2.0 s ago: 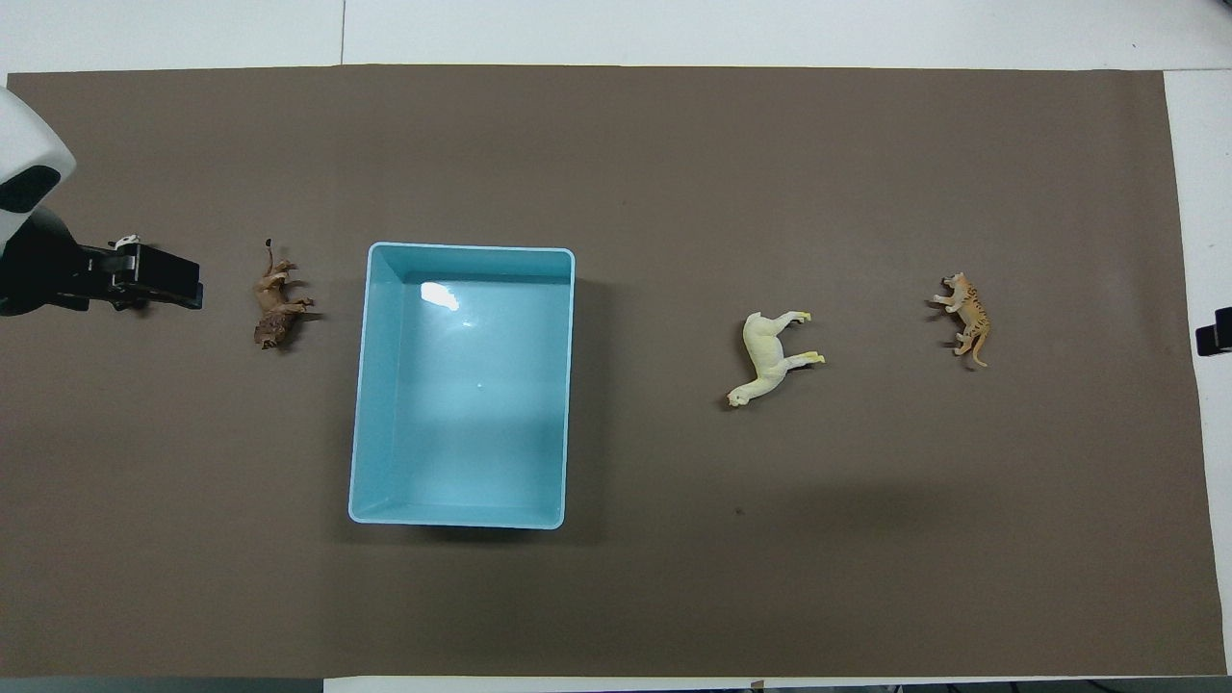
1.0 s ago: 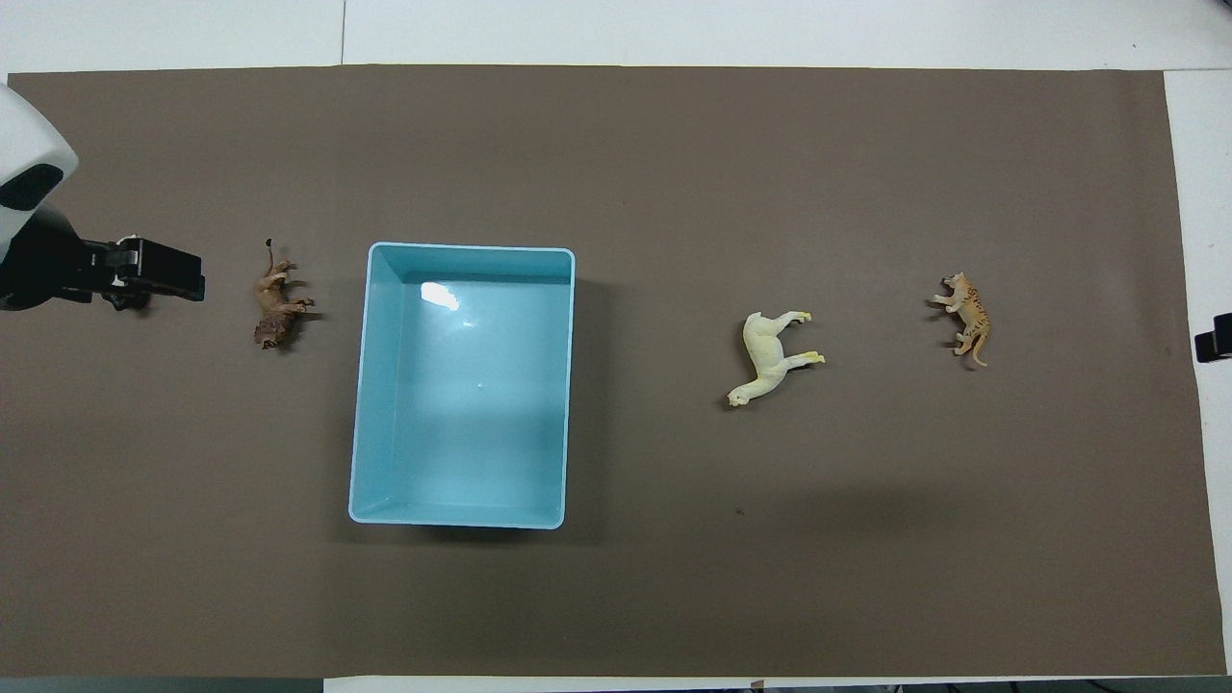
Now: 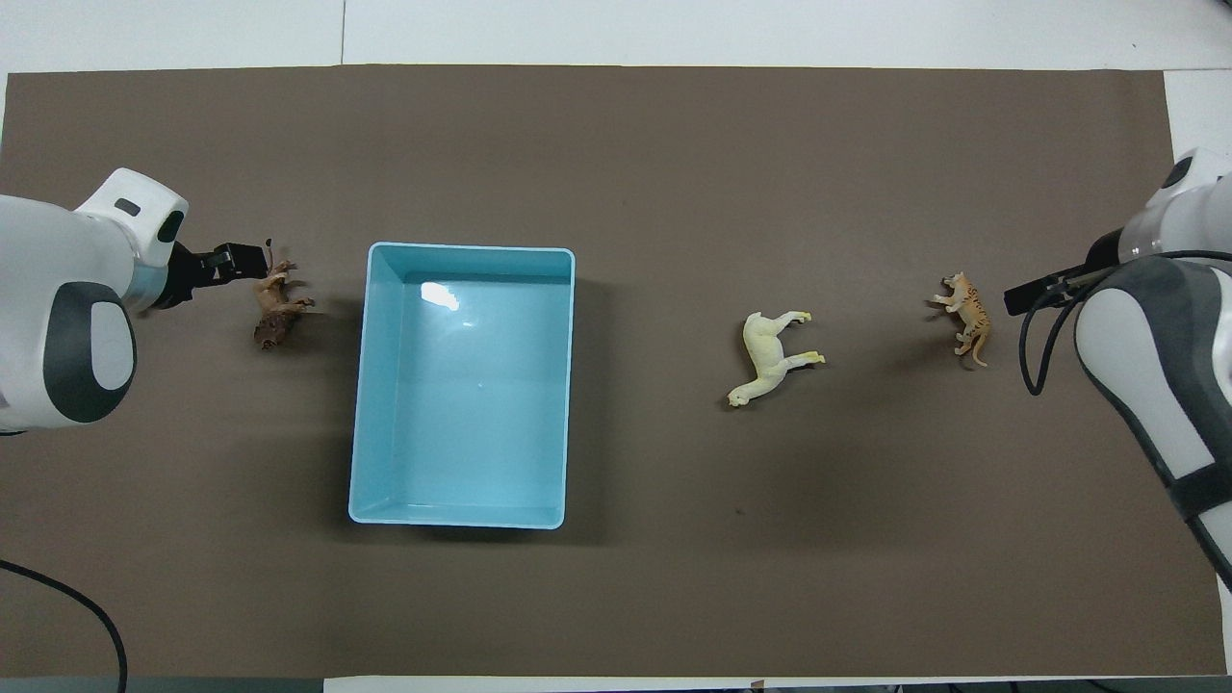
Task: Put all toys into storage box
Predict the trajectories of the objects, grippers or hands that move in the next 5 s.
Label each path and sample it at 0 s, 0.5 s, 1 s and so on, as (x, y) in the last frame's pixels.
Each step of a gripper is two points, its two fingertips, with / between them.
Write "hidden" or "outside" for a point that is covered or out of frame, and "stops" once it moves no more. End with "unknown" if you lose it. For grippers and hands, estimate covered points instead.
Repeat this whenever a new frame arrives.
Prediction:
brown toy lion: (279, 308) (280, 308) (286, 308) (246, 279) (415, 331) (457, 339) stops
orange toy tiger: (966, 318) (966, 318) (966, 318) (966, 318) (953, 314) (953, 308) (949, 281) hidden hidden hidden hidden
robot's left gripper: (259, 268)/(191, 290) (299, 275)/(238, 298) (307, 280)/(269, 293) (274, 246)/(227, 260) (451, 304)/(406, 320) (425, 294)/(346, 315) (226, 280)/(144, 271) (151, 267)/(77, 249) (152, 265)/(81, 248) (158, 275)/(90, 259) (147, 282)/(108, 273)
robot's right gripper: (1080, 279)/(1006, 299) (1021, 275)/(955, 298) (1002, 282)/(940, 306) (994, 290)/(938, 312) (953, 297)/(935, 303) (960, 280)/(941, 285) (803, 275)/(778, 275) (551, 358)/(527, 354) (477, 402)/(456, 399) (505, 409)/(445, 400) (645, 305)/(558, 286)

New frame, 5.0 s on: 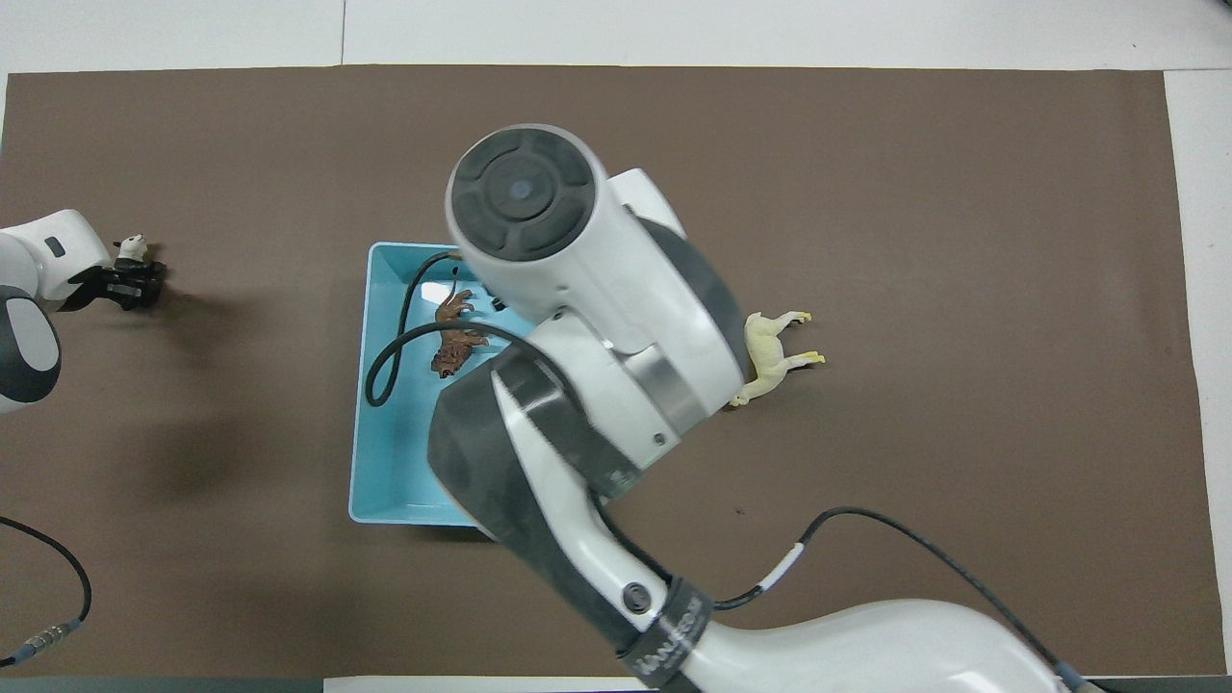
orange toy tiger: hidden (506, 445) (506, 445) (508, 446) (524, 456) hidden hidden hidden hidden (531, 458) (531, 458)
black and white toy panda: (133, 273) (197, 251) (345, 296) (461, 398) (447, 444) (437, 439) (431, 437) hidden hidden (431, 437) (431, 437)
cream toy horse: (772, 356) (772, 356) (772, 356) (772, 356) (731, 359) (582, 368) (472, 381) hidden (479, 383) stops
robot's left gripper: (149, 282)/(108, 273) (154, 250)/(112, 246) (416, 302)/(371, 309) (470, 341)/(396, 353) (400, 306)/(314, 326) (192, 308)/(80, 333) (163, 307)/(55, 332) (169, 311)/(61, 330) (171, 307)/(63, 324) (178, 304)/(71, 317) (176, 303)/(68, 309)
robot's right gripper: (633, 311)/(546, 291) (759, 289)/(681, 284) (808, 323)/(738, 325) (798, 335)/(733, 338) (785, 339)/(752, 340) (714, 318)/(672, 317) (507, 373)/(466, 369) (491, 376)/(454, 373) (529, 372)/(453, 357) (806, 174)/(709, 156) (1063, 156)/(967, 159)

